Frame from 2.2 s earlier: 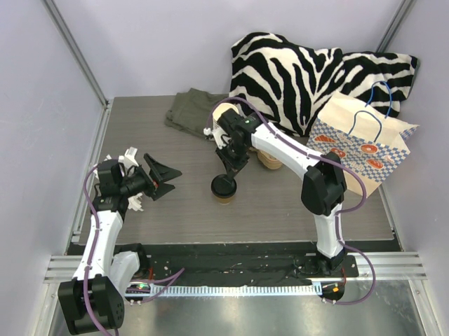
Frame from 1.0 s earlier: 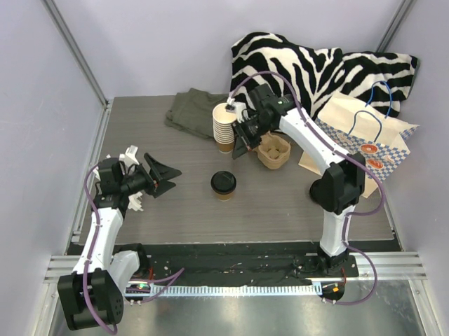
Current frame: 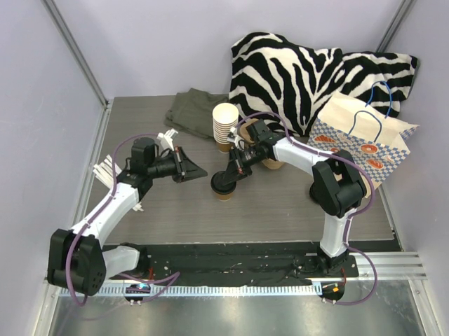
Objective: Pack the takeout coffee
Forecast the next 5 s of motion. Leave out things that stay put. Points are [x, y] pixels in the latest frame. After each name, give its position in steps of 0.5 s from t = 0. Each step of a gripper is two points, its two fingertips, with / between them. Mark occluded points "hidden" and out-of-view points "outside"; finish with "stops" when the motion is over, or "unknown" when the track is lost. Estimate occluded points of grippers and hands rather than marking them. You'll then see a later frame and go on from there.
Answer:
robot's left gripper: [206, 173]/[207, 173] [219, 171]/[219, 171] [214, 178]/[214, 178] [216, 174]/[216, 174] [223, 176]/[223, 176] [223, 178]/[223, 178] [221, 182]/[221, 182] stops
robot's right gripper: [223, 184]/[223, 184] [223, 183]/[223, 183] [222, 182]/[222, 182] [219, 181]/[219, 181] [225, 176]/[225, 176] [226, 175]/[226, 175] [226, 174]/[226, 174] [232, 191]/[233, 191] [227, 166]/[228, 166] [224, 177]/[224, 177] [221, 166]/[221, 166]

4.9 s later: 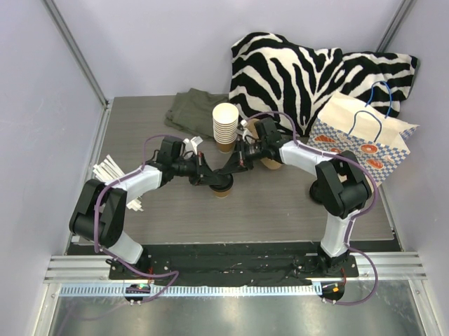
robot's left gripper: [220, 182]/[220, 182] [220, 182]/[220, 182] [220, 182]/[220, 182] [220, 182]/[220, 182] [220, 182]/[220, 182] [220, 182]/[221, 182] [220, 182]/[221, 182] [221, 176]/[221, 175] [217, 179]/[217, 178] [208, 172]/[217, 167] [198, 164]/[217, 174]
robot's right gripper: [223, 172]/[223, 172] [219, 165]/[219, 165] [219, 168]/[219, 168] [222, 174]/[222, 174] [230, 195]/[230, 195] [223, 177]/[223, 177] [230, 196]/[230, 196] [223, 175]/[223, 175] [223, 180]/[223, 180] [220, 173]/[221, 174] [238, 152]/[250, 151]

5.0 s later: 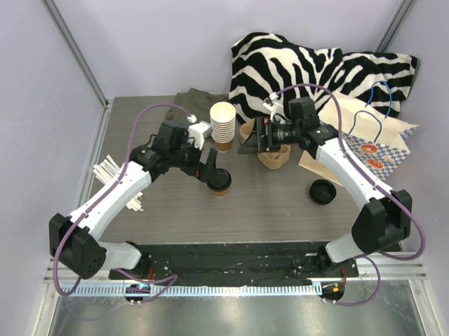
coffee cup with black lid: [219, 183] [219, 183] [219, 183] [219, 183] [219, 183] [218, 183] [211, 182] [188, 175] [162, 161] [142, 149] [140, 146]
robot's left gripper: [198, 164]/[217, 175] [215, 171]/[231, 188] [214, 170]/[231, 188] [218, 169]/[232, 189] [234, 184]/[231, 207] [236, 181]/[228, 200] [223, 184]/[216, 198] [200, 178]/[193, 192] [173, 163]/[167, 178] [152, 148]/[147, 164] [170, 147]/[164, 166]
robot's right gripper: [238, 152]/[250, 151] [258, 157]/[274, 153] [258, 158]/[274, 155] [258, 158]/[274, 155] [290, 129]/[308, 131] [296, 120]/[312, 124] [293, 123]/[308, 128] [292, 124]/[306, 130] [292, 124]/[305, 129] [292, 123]/[305, 129] [293, 119]/[307, 123]

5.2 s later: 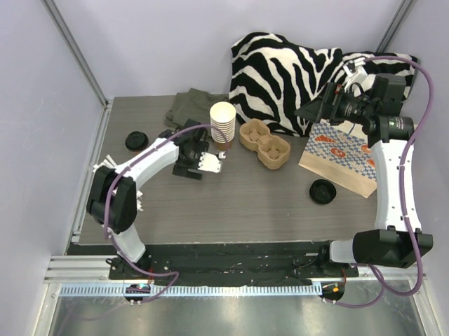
brown pulp cup carrier: [265, 143] [265, 143] [265, 143] [265, 143] [265, 143] [264, 141] [263, 139] [262, 137] [254, 151] [241, 174] [192, 174]
robot's left gripper: [186, 151]/[181, 172] [192, 151]/[202, 171] [181, 152]/[197, 168] [183, 153]/[198, 169] [183, 155]/[197, 171] [183, 156]/[198, 171] [184, 156]/[198, 172] [185, 156]/[199, 172] [182, 156]/[198, 170] [159, 142]/[177, 147] [129, 146]/[147, 141]
robot's right gripper: [297, 112]/[312, 113] [279, 133]/[295, 124] [266, 159]/[275, 151] [264, 156]/[271, 150] [264, 158]/[268, 154] [266, 153]/[266, 153] [266, 146]/[267, 146] [266, 142]/[266, 142] [272, 149]/[273, 149] [258, 183]/[258, 183] [200, 177]/[200, 177]

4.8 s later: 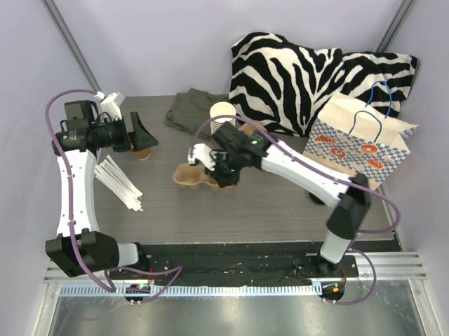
brown pulp cup carrier: [203, 177] [176, 170] stops
blue checkered paper bag: [357, 144] [357, 144] [357, 144] [357, 144] [357, 144] [357, 144] [357, 144] [358, 139] [342, 124] [299, 126] [260, 155]
robot's left gripper: [140, 144]/[157, 141] [126, 150]/[143, 144] [126, 152]/[144, 146] [127, 152]/[146, 149] [135, 155]/[151, 153] stops
robot's right gripper: [222, 184]/[222, 184] [186, 175]/[186, 174] [187, 181]/[184, 164] [218, 117]/[232, 87] [341, 111]/[378, 104] [317, 100]/[344, 101] [316, 107]/[338, 110] [331, 110]/[331, 110] [352, 71]/[352, 71] [328, 101]/[328, 101] [280, 121]/[280, 121]

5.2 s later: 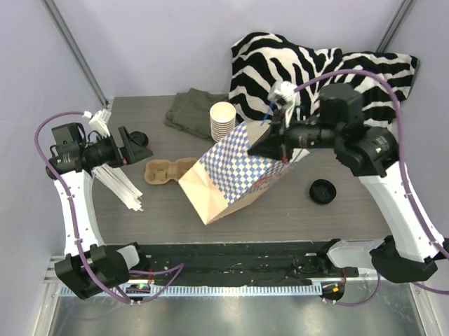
blue checkered paper bag: [243, 168] [230, 189] [235, 183] [234, 184] [234, 185] [234, 185] [236, 183] [240, 183] [242, 186] [243, 187] [245, 184]
robot's left gripper: [136, 156]/[152, 152] [136, 159]/[152, 155] [137, 163]/[153, 159] [140, 171]/[155, 166] [141, 173]/[156, 169] [139, 174]/[155, 169] [131, 176]/[150, 170] [131, 177]/[148, 170] [137, 179]/[150, 173] [146, 179]/[151, 177] [143, 174]/[143, 174]
robot's right gripper: [248, 150]/[248, 150] [242, 205]/[243, 189] [235, 161]/[242, 126] [231, 139]/[231, 109] [225, 142]/[220, 113] [221, 144]/[213, 120] [219, 130]/[219, 130] [227, 131]/[227, 131] [229, 134]/[229, 134] [234, 135]/[234, 135] [239, 135]/[239, 135]

